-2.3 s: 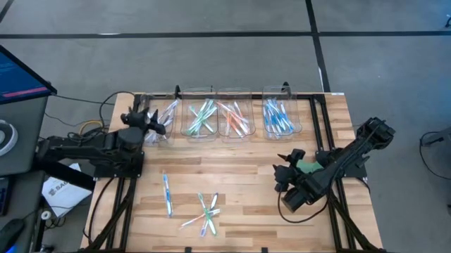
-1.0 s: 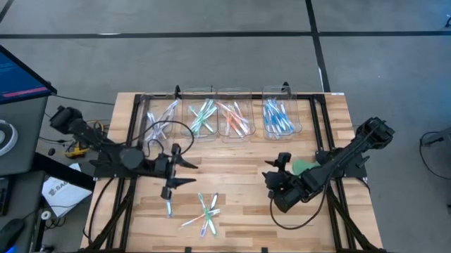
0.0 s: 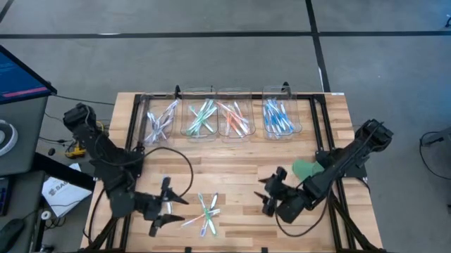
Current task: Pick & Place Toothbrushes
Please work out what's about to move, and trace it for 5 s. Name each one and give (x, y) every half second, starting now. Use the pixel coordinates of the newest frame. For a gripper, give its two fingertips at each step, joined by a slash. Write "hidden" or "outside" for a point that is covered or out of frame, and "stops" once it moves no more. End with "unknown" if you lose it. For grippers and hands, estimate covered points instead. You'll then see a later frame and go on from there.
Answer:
blue and white toothbrush: (167, 195) (167, 195) (167, 195) (167, 195) (167, 195) (167, 195) (167, 195) (167, 195) (167, 195) (169, 193) (176, 185)
robot's left gripper: (189, 204)/(185, 219) (172, 205)/(169, 219) (164, 201)/(156, 210) (165, 196)/(156, 205) (166, 199)/(158, 208) (168, 196)/(162, 206) (166, 189)/(160, 197) (167, 192)/(160, 199) (170, 191)/(163, 198) (172, 196)/(172, 196) (177, 184)/(177, 184)
robot's right gripper: (254, 190)/(259, 180) (245, 207)/(247, 196) (240, 216)/(242, 204) (239, 215)/(240, 203) (236, 211)/(236, 200) (231, 202)/(232, 190) (228, 197)/(228, 186) (221, 193)/(222, 182) (222, 199)/(222, 187) stops

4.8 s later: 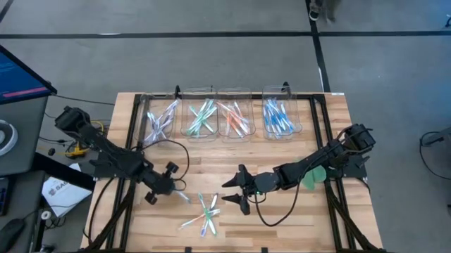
blue and white toothbrush: (173, 188) (181, 181) (188, 173) (193, 167) (196, 161) (197, 161) (197, 162) (237, 135) (270, 112) (276, 110) (277, 113)
robot's left gripper: (174, 188)/(174, 189) (187, 180)/(187, 180) (194, 173)/(194, 173) (202, 168)/(202, 168) (203, 162)/(203, 163) (203, 161)/(203, 161) (204, 157)/(203, 162) (203, 160)/(201, 169) stops
robot's right gripper: (222, 199)/(222, 187) (221, 195)/(220, 183) (215, 182)/(214, 171) (204, 172)/(205, 157) (202, 169)/(202, 156) (201, 161)/(201, 157) (202, 164)/(202, 163) (219, 154)/(219, 154) (268, 104)/(269, 104) (278, 94)/(278, 94) (271, 106)/(275, 104)

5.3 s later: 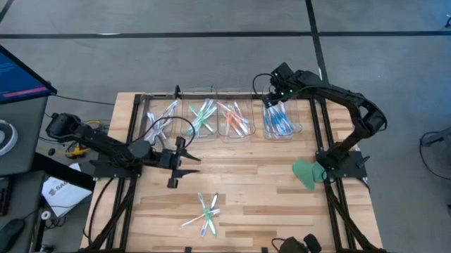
green and white toothbrush: (208, 215) (208, 215) (208, 215) (208, 215) (208, 215) (208, 215) (208, 215) (209, 211) (210, 208) (211, 204) (208, 174)
robot's left gripper: (202, 161)/(201, 170) (195, 162)/(194, 171) (193, 174)/(189, 184) (199, 188)/(192, 200) (200, 198)/(194, 206) (204, 199)/(198, 206) (206, 197)/(201, 204) (205, 199)/(200, 204) (204, 199)/(201, 203) (203, 198)/(203, 199) (199, 183)/(199, 183)
robot's right gripper: (269, 102)/(275, 100) (250, 127)/(252, 122) (243, 183)/(241, 178) (239, 200)/(238, 195) (232, 208)/(230, 203) (225, 209)/(224, 205) (216, 214)/(215, 210) (215, 214)/(214, 210) (215, 214)/(213, 210) (215, 215)/(214, 210) (220, 214)/(219, 209)

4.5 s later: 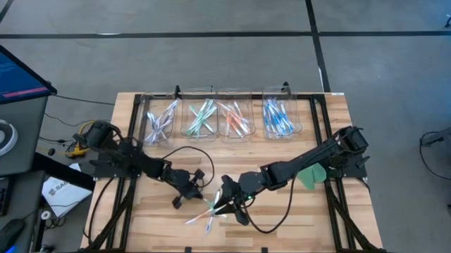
green and white toothbrush: (211, 204) (208, 174) (205, 150) (204, 134) (202, 118) stops
robot's left gripper: (203, 198)/(203, 199) (199, 183)/(199, 183) (196, 143)/(196, 143) (197, 118)/(197, 118) (199, 118)/(199, 118) (197, 115)/(200, 119) (199, 120)/(201, 126) (197, 166)/(195, 176) (181, 202)/(174, 211) (174, 219)/(167, 228) (163, 232)/(155, 240)
robot's right gripper: (215, 215)/(214, 210) (220, 214)/(219, 209) (231, 209)/(229, 204) (231, 199)/(229, 194) (232, 200)/(230, 195) (233, 200)/(231, 195) (234, 206)/(233, 201) (221, 215)/(219, 210) (209, 219)/(207, 210) (198, 228)/(194, 216) (194, 215)/(192, 203)

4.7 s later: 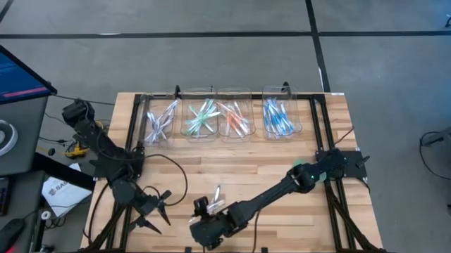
orange and white toothbrush: (207, 211) (207, 211) (207, 211) hidden hidden hidden hidden (235, 119) stops
robot's left gripper: (170, 226)/(162, 234) (163, 232)/(154, 240) (163, 232)/(154, 240) (163, 232)/(154, 240) (165, 227)/(157, 234) (168, 220)/(161, 228) (169, 219)/(162, 226) (172, 215)/(166, 222) (176, 208)/(171, 216) (190, 184)/(188, 192) (202, 167)/(201, 177)
robot's right gripper: (195, 228)/(191, 216) (194, 216)/(192, 205) (196, 223)/(194, 212) (198, 218)/(196, 212) (204, 206)/(204, 206) (218, 172)/(218, 171) (223, 125)/(223, 124) (233, 109)/(234, 109) (230, 112)/(234, 107) (239, 116)/(244, 108) (241, 161)/(243, 150)

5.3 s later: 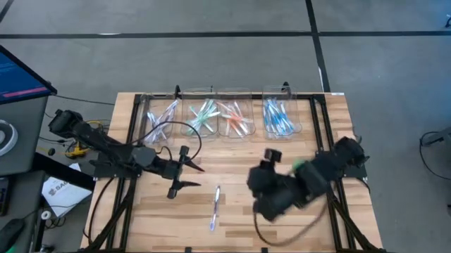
purple and white toothbrush: (216, 207) (216, 207) (216, 207) (216, 207) (216, 207) (216, 207) (216, 207) (219, 206) (215, 192) (199, 149) (169, 114)
robot's left gripper: (205, 172)/(201, 184) (215, 182)/(210, 193) (212, 202)/(205, 208) (217, 202)/(212, 205) (219, 204)/(209, 210) (219, 203)/(209, 210) (221, 204)/(213, 209) (217, 200)/(212, 204) (213, 200)/(213, 201) (204, 160)/(204, 160) (163, 110)/(163, 111)
robot's right gripper: (247, 178)/(250, 166) (254, 195)/(259, 185) (256, 192)/(262, 184) (247, 197)/(252, 189) (242, 190)/(246, 184) (239, 188)/(243, 183) (228, 193)/(231, 187) (222, 190)/(225, 184) (227, 194)/(230, 188) (252, 180)/(256, 174) (254, 172)/(258, 167)

